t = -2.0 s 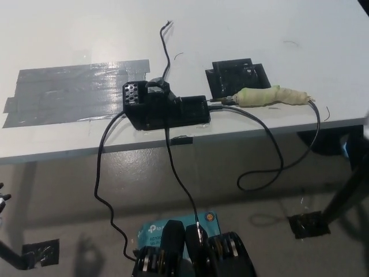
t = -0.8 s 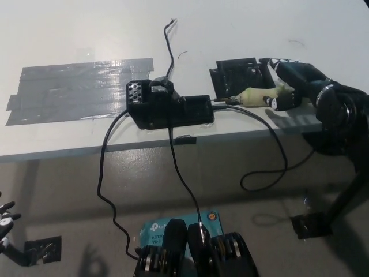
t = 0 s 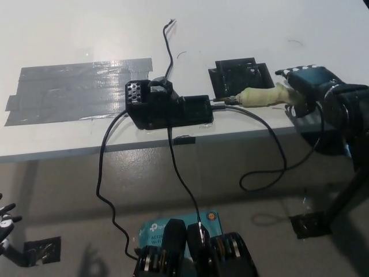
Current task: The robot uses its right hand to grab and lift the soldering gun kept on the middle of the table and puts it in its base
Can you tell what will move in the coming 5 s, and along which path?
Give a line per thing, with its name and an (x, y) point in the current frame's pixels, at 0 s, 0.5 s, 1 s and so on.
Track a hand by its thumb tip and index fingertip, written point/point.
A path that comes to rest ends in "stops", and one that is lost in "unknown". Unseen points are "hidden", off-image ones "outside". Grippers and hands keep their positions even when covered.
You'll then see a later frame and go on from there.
soldering iron with yellow taped handle: (268, 97) (268, 97) (266, 97) (259, 99) (261, 100) (257, 100) (255, 103) (253, 104) (254, 103) (260, 101) (254, 98)
right robot hand: (288, 110)/(276, 73) (282, 114)/(275, 83) (282, 114)/(274, 87) (275, 116)/(267, 89) (275, 114)/(269, 90) (270, 114)/(266, 89) (270, 118)/(263, 94) (269, 118)/(262, 96) (270, 118)/(264, 96) (276, 116)/(272, 95) (270, 108)/(267, 89)
left robot hand: (6, 245)/(21, 218) (6, 250)/(22, 223) (4, 265)/(26, 231) (9, 271)/(32, 237) (18, 272)/(39, 224) (25, 274)/(47, 225) (29, 275)/(52, 219) (37, 275)/(66, 220) (42, 276)/(70, 224) (44, 274)/(69, 227) (43, 275)/(67, 228)

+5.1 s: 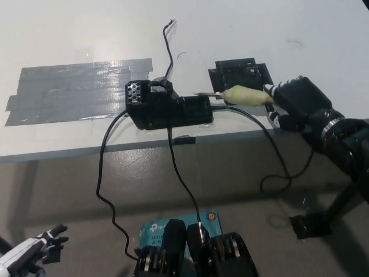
soldering iron with yellow taped handle: (252, 97) (235, 69) (225, 63) (229, 74) (234, 76) (225, 57) (226, 56) (221, 69) (222, 82) (220, 80) (204, 75)
right robot hand: (269, 106)/(265, 88) (260, 88)/(247, 61) (252, 80)/(234, 54) (258, 88)/(239, 63) (263, 89)/(244, 65) (255, 73)/(235, 47) (255, 73)/(235, 47) (253, 85)/(231, 60) (255, 96)/(230, 73) (251, 93)/(228, 70) (236, 85)/(211, 63)
left robot hand: (43, 275)/(66, 228) (44, 276)/(69, 230) (47, 275)/(71, 230) (50, 275)/(72, 228) (51, 276)/(75, 231) (50, 276)/(78, 239) (50, 276)/(77, 238) (51, 276)/(77, 234) (54, 276)/(79, 231) (56, 275)/(82, 229) (56, 274)/(86, 227)

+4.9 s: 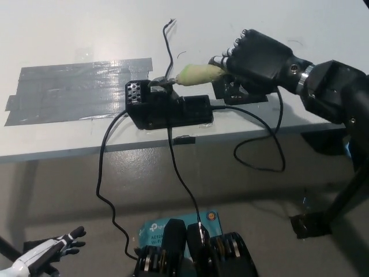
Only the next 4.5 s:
soldering iron with yellow taped handle: (204, 74) (205, 79) (203, 77) (195, 77) (187, 76) (180, 73) (177, 74) (180, 74) (182, 77) (184, 74)
right robot hand: (235, 84)/(211, 62) (237, 90)/(212, 68) (234, 86)/(211, 65) (227, 86)/(203, 65) (219, 83)/(195, 63) (212, 78)/(187, 58) (208, 78)/(183, 58) (206, 85)/(172, 52) (201, 88)/(169, 49) (189, 85)/(151, 38)
left robot hand: (57, 274)/(84, 229) (53, 275)/(95, 223) (58, 273)/(104, 223) (62, 270)/(110, 223) (65, 271)/(116, 227) (66, 270)/(118, 227) (67, 269)/(120, 226) (69, 270)/(121, 228) (72, 276)/(120, 235) (72, 276)/(115, 248)

